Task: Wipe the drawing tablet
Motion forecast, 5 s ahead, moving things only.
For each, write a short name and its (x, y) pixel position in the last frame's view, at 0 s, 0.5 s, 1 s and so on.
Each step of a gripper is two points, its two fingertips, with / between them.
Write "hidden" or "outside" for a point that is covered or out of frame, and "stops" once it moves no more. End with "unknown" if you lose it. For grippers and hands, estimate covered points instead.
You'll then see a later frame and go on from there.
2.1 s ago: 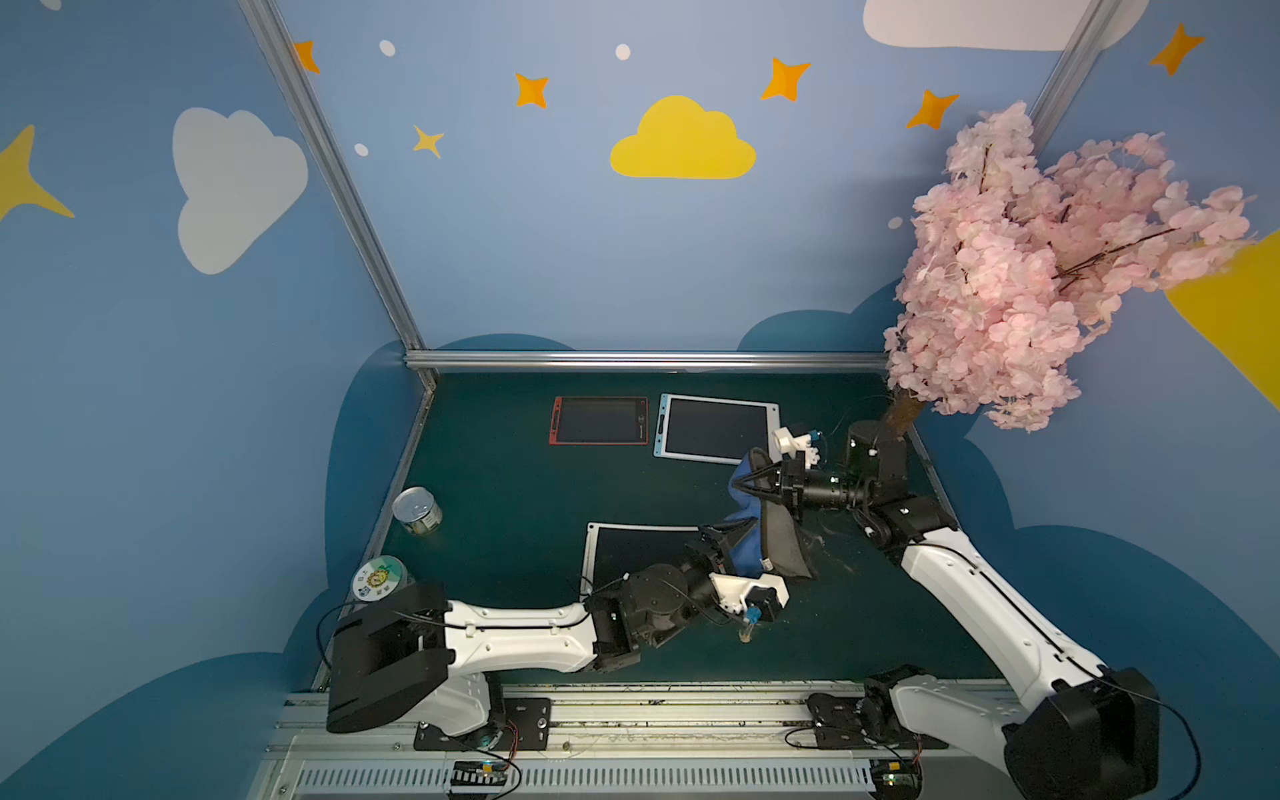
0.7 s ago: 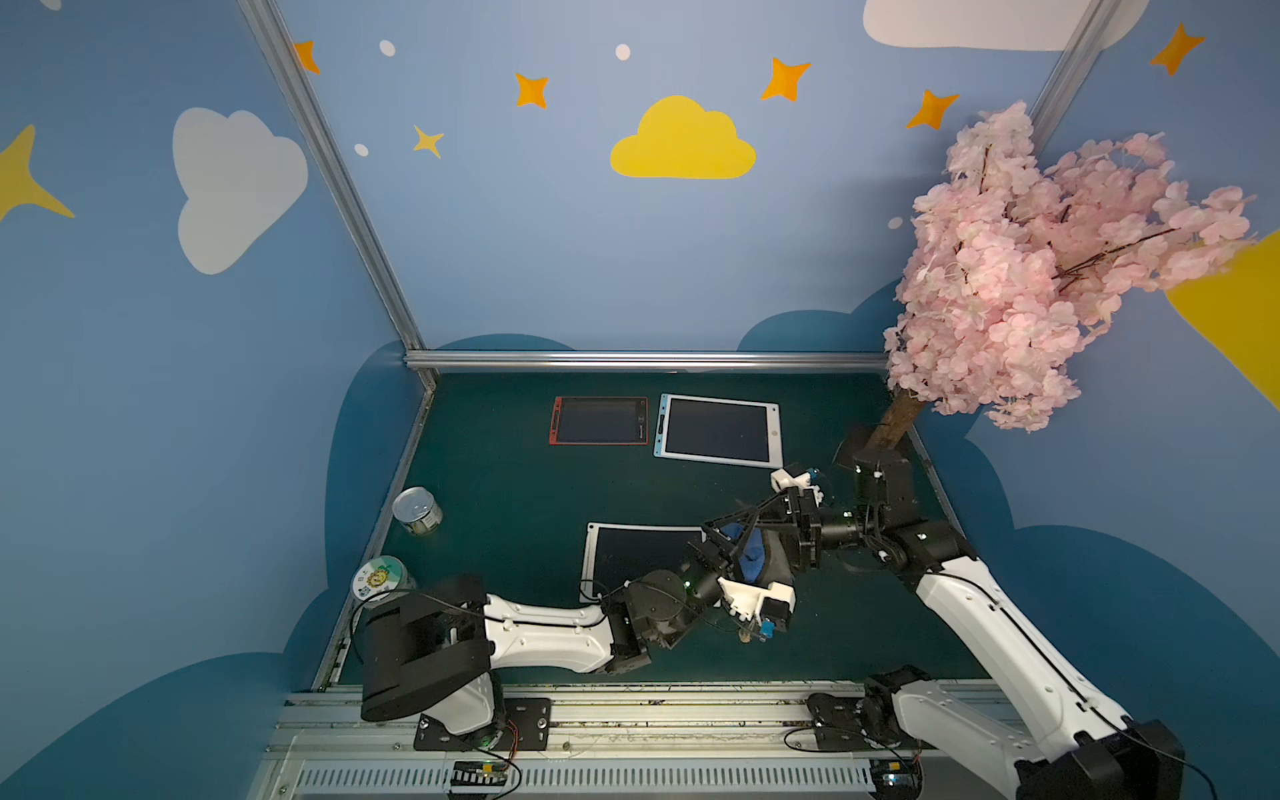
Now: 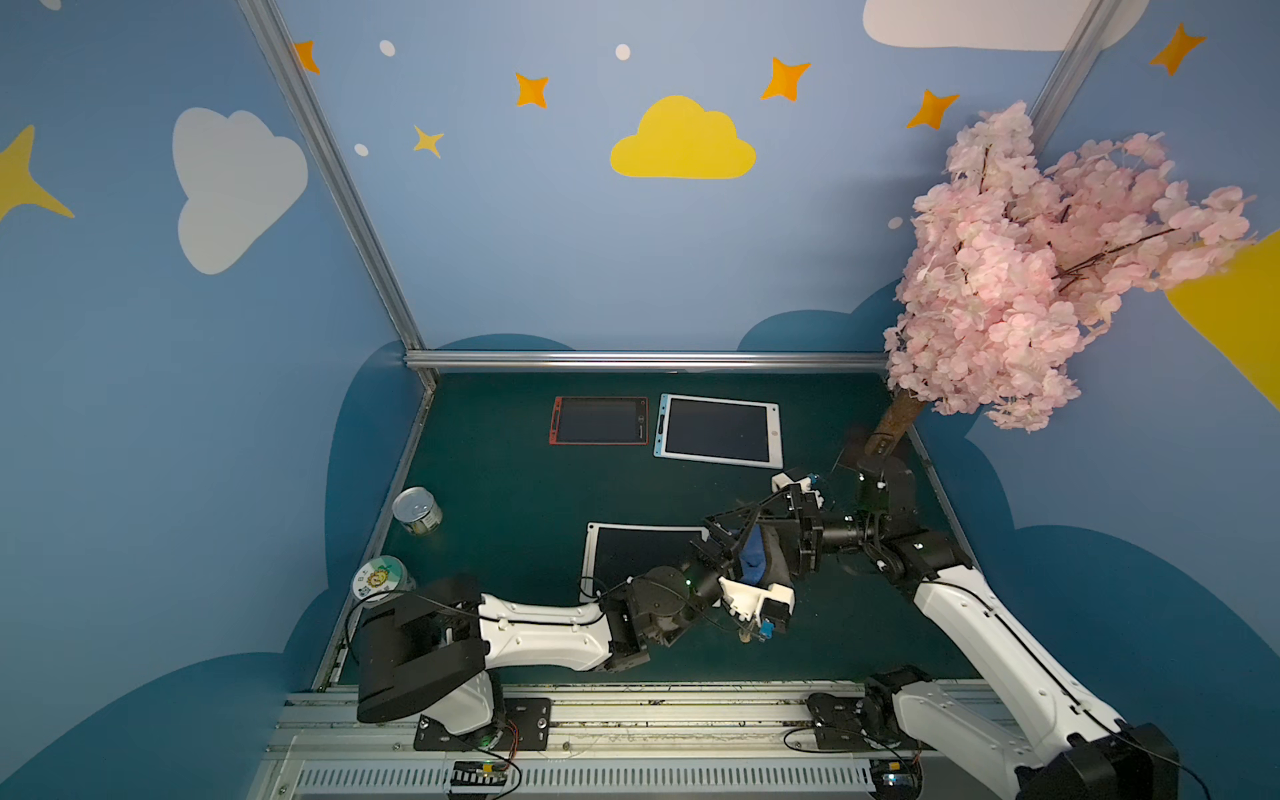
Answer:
grey and blue cloth: (764, 552) (762, 552) (760, 552) (714, 502) (660, 492) (652, 492) (653, 492) (670, 486) (750, 458) (751, 472) (744, 482)
left gripper: (738, 504)/(760, 514) (738, 506)/(758, 514) (748, 512)/(758, 518) (686, 492)/(690, 500) (646, 480)/(648, 490) (610, 470)/(612, 492) (584, 478)/(588, 502) (572, 483)/(575, 508) (614, 479)/(613, 496) (669, 464)/(669, 480) (715, 457)/(716, 470)
right gripper: (754, 520)/(754, 532) (758, 520)/(758, 544) (758, 522)/(762, 556) (764, 486)/(760, 528) (784, 490)/(790, 514) (706, 476)/(708, 492) (666, 479)/(674, 492) (653, 475)/(663, 485) (745, 439)/(751, 449) (757, 460)/(760, 471) (760, 480)/(760, 492)

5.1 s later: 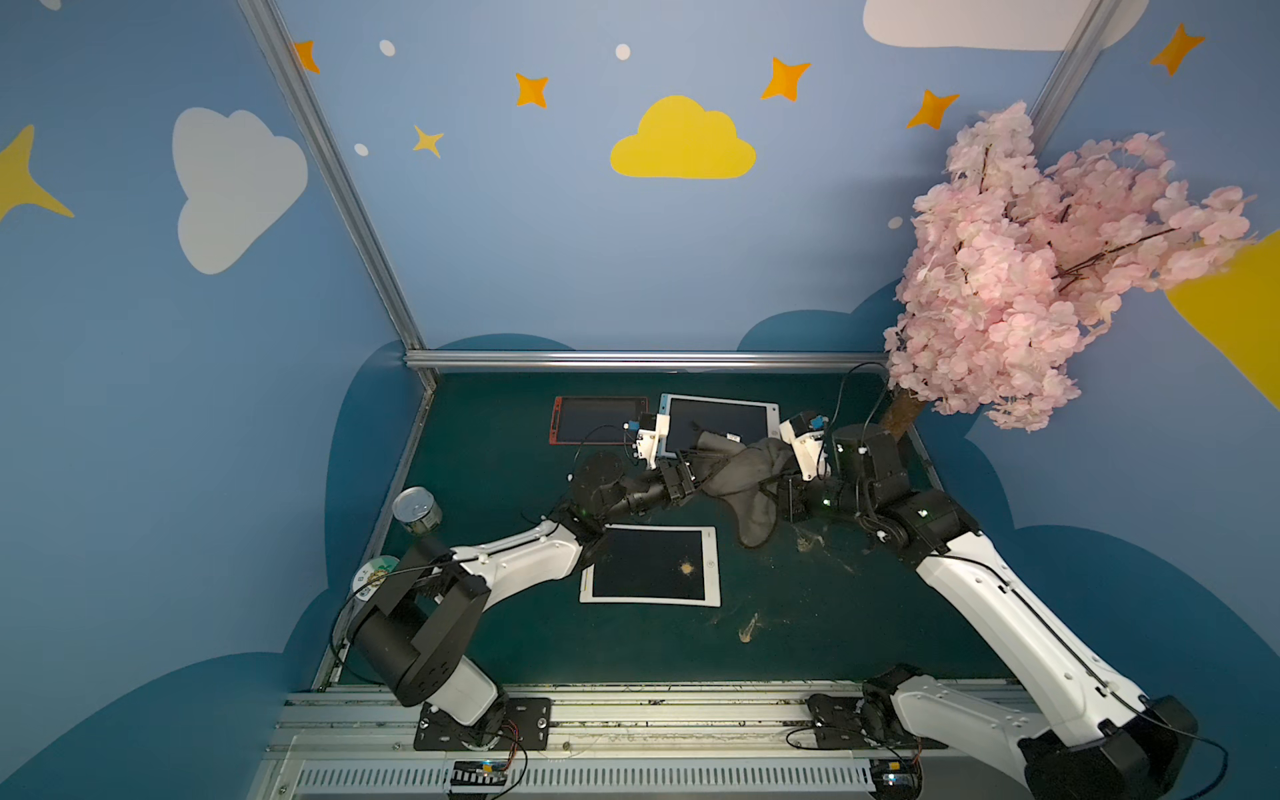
grey and blue cloth: (742, 484) (728, 485) (714, 484) (703, 480) (694, 477) (688, 482) (708, 490) (719, 490) (732, 483) (750, 497) (737, 534)
left gripper: (724, 456)/(726, 468) (723, 465)/(724, 475) (723, 469)/(723, 478) (721, 469)/(721, 477) (703, 464)/(704, 472) (692, 463)/(694, 470) (714, 467)/(715, 474) (726, 464)/(726, 472) (707, 461)/(707, 470) (673, 462)/(673, 471) (633, 493)/(632, 504)
right gripper: (760, 484)/(760, 496) (741, 480)/(741, 492) (723, 476)/(723, 488) (716, 473)/(717, 488) (728, 478)/(730, 493) (728, 480)/(730, 492) (716, 476)/(716, 489) (708, 476)/(708, 488) (716, 479)/(716, 488) (732, 498)/(732, 506) (724, 535)/(726, 543)

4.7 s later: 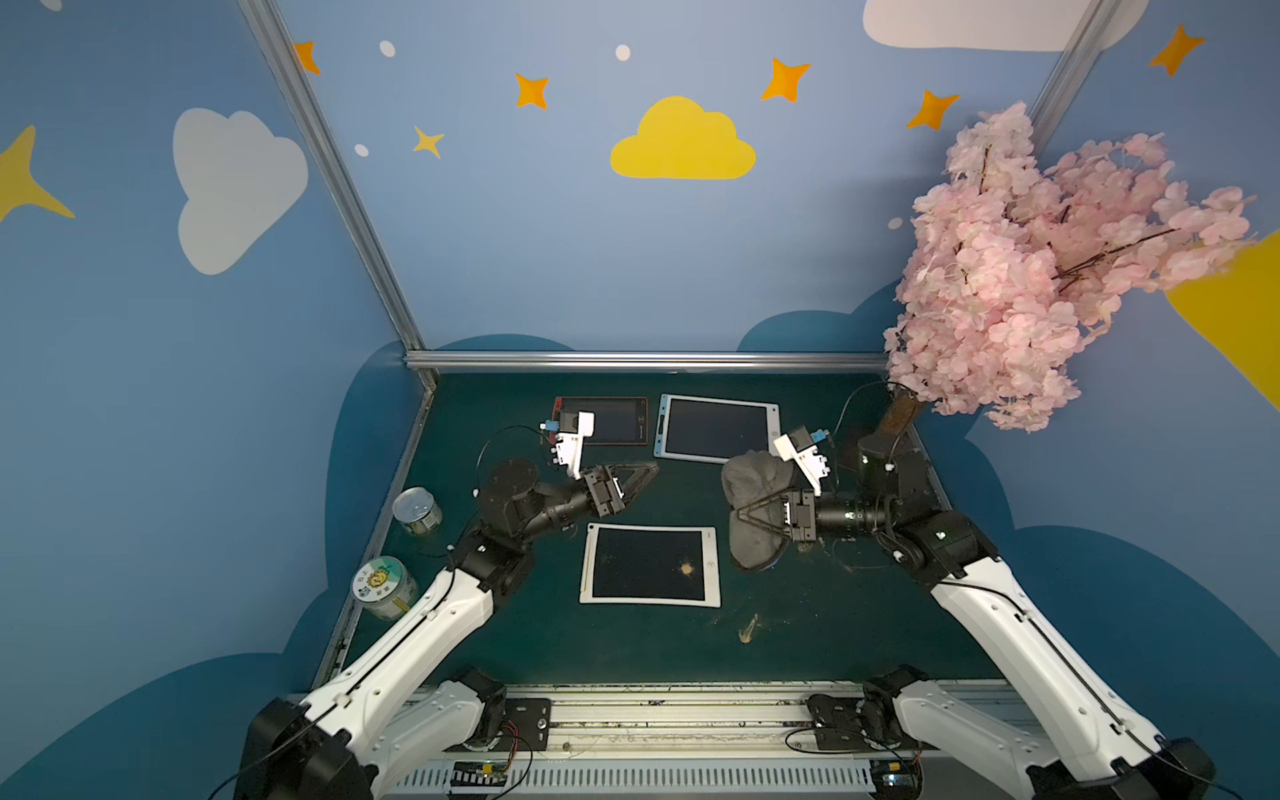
grey and blue cloth: (756, 508) (724, 552) (671, 548) (649, 550) (642, 552) (650, 562) (633, 570) stops
left gripper: (658, 464)/(658, 472) (616, 512)/(614, 526) (606, 504)/(605, 526) (598, 502)/(597, 524) (602, 521)/(602, 540) (606, 548)/(604, 563) (596, 564)/(594, 576) (594, 568)/(592, 580) (602, 566)/(598, 578) (611, 566)/(606, 578) (615, 566)/(605, 576)
right gripper: (738, 510)/(738, 518) (714, 552)/(718, 560) (662, 549)/(666, 557) (642, 553)/(646, 561) (635, 557)/(639, 565) (642, 564)/(646, 572) (626, 572)/(632, 579) stops

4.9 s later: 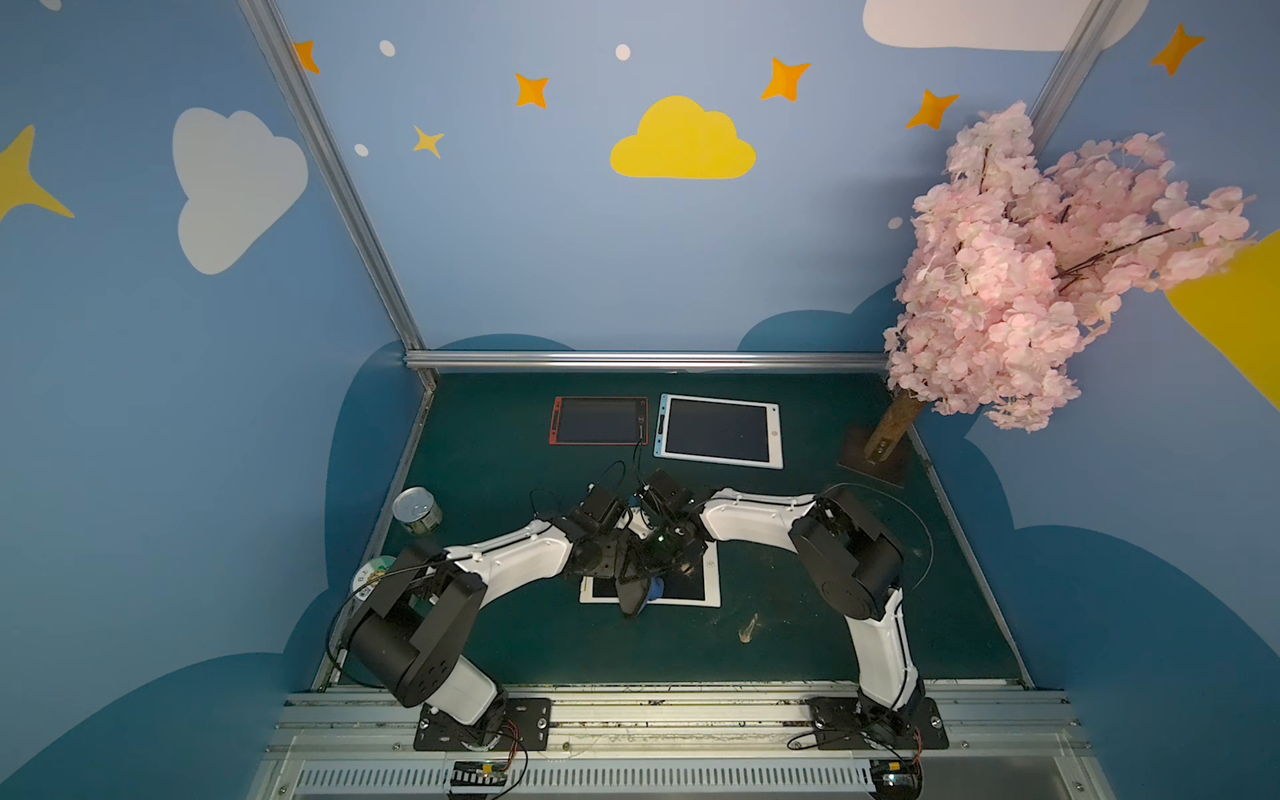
grey and blue cloth: (632, 572) (651, 570) (689, 571) (730, 562) (772, 553) (791, 548) (785, 549) (779, 550) (797, 523) (815, 498) (819, 492)
left gripper: (616, 566)/(606, 576) (610, 566)/(598, 574) (611, 565)/(599, 573) (617, 552)/(607, 566) (624, 539)/(616, 558) (623, 535)/(616, 556) (612, 541)/(606, 561) stops
right gripper: (626, 572)/(632, 578) (648, 572)/(654, 578) (681, 573)/(687, 579) (721, 563)/(726, 571) (761, 553)/(765, 563) (779, 549)/(784, 558) (774, 550)/(780, 558) (769, 552)/(776, 558) (791, 511)/(802, 522) (796, 485)/(808, 501) (745, 517)/(749, 535)

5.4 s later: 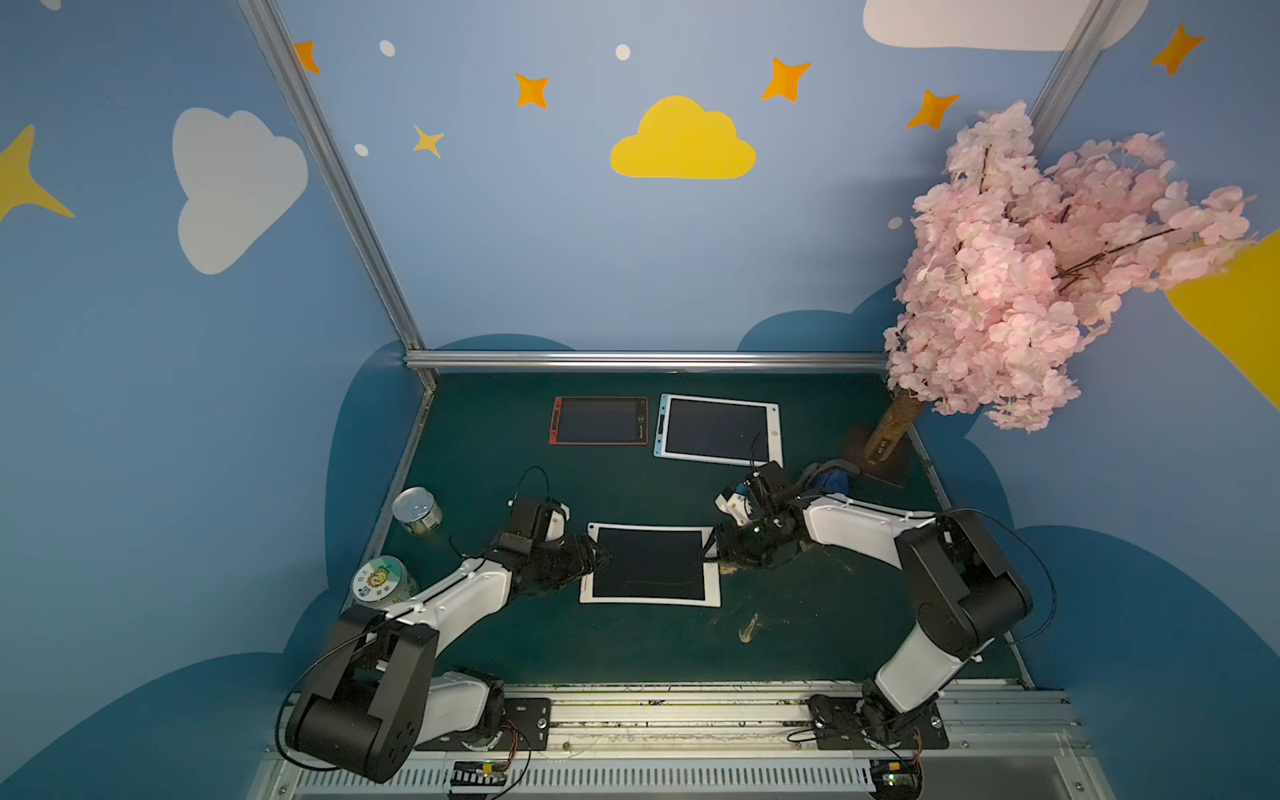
large white drawing tablet: (650, 564) (649, 564) (654, 559) (666, 548) (664, 543) (659, 539) (666, 528) (679, 523) (677, 525) (670, 525) (662, 525)
left gripper: (610, 552)/(604, 564) (607, 552)/(603, 564) (606, 548)/(602, 559) (606, 538)/(602, 548) (604, 543)/(600, 551) (612, 533)/(610, 542) (667, 549)/(671, 558) (698, 564)/(715, 567) (710, 560)/(727, 557) (710, 547)/(721, 543) (706, 537)/(713, 533)
right gripper: (708, 540)/(706, 560) (704, 536)/(702, 555) (700, 535)/(697, 552) (696, 534)/(692, 548) (709, 524)/(708, 536) (706, 522)/(706, 531) (709, 517)/(709, 525) (723, 519)/(723, 527) (724, 522)/(724, 530) (722, 521)/(722, 529) (746, 510)/(746, 524)

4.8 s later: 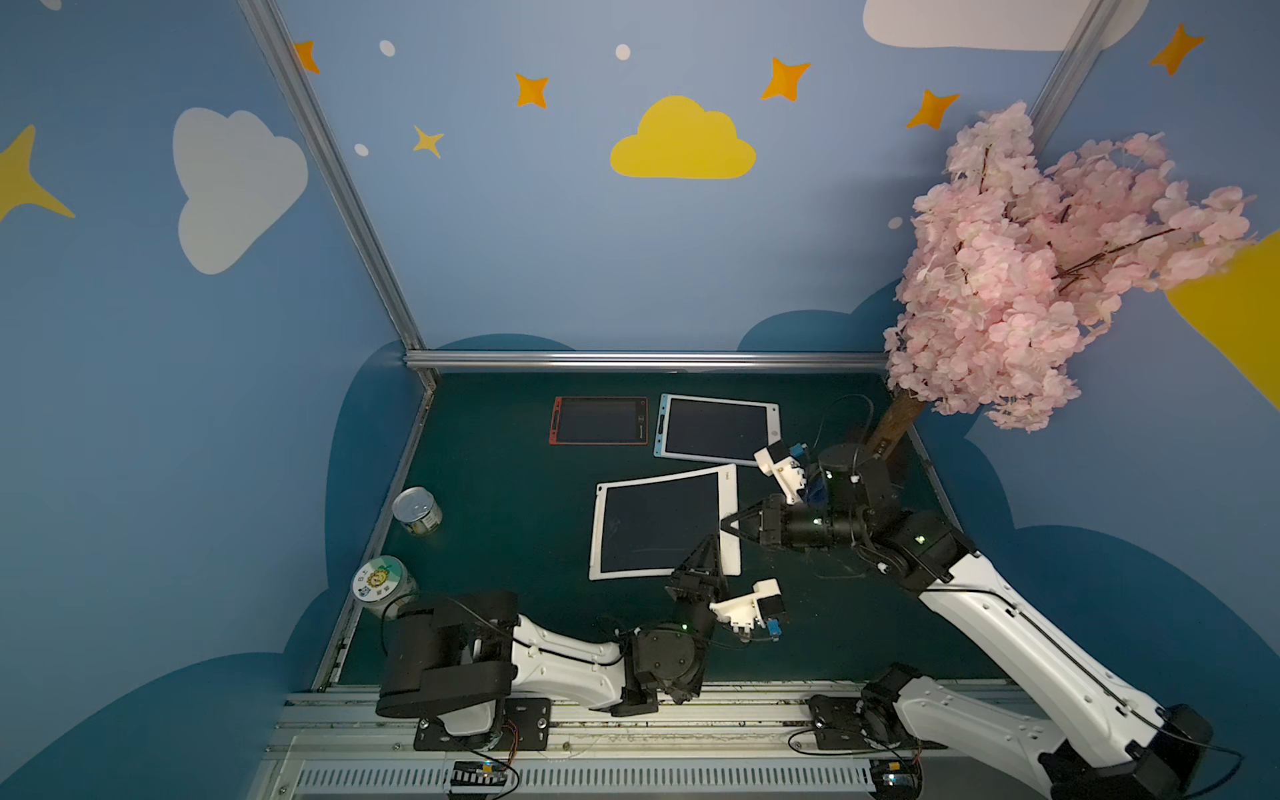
grey and blue cloth: hidden (816, 502) (816, 502) (816, 502) (813, 505) (769, 503) (683, 504) (636, 515) (628, 531) (608, 540) (674, 598)
large white drawing tablet: (666, 524) (656, 526) (624, 512) (642, 537) (643, 553) (646, 574) (649, 599) (646, 611) stops
left gripper: (708, 538)/(716, 534) (702, 536)/(708, 532) (624, 474)/(622, 484) (629, 484)/(627, 492) (627, 496)/(625, 504) (628, 513)/(626, 521) (626, 538)/(624, 546) (624, 551)/(622, 559) stops
right gripper: (720, 520)/(720, 528) (786, 494)/(786, 518) (846, 478)/(848, 500) (823, 468)/(836, 487) (813, 477)/(823, 487) (764, 482)/(770, 490) (674, 494)/(675, 502) (627, 506)/(628, 514) (617, 526)/(619, 534) (596, 536)/(598, 544) (662, 594)/(668, 602)

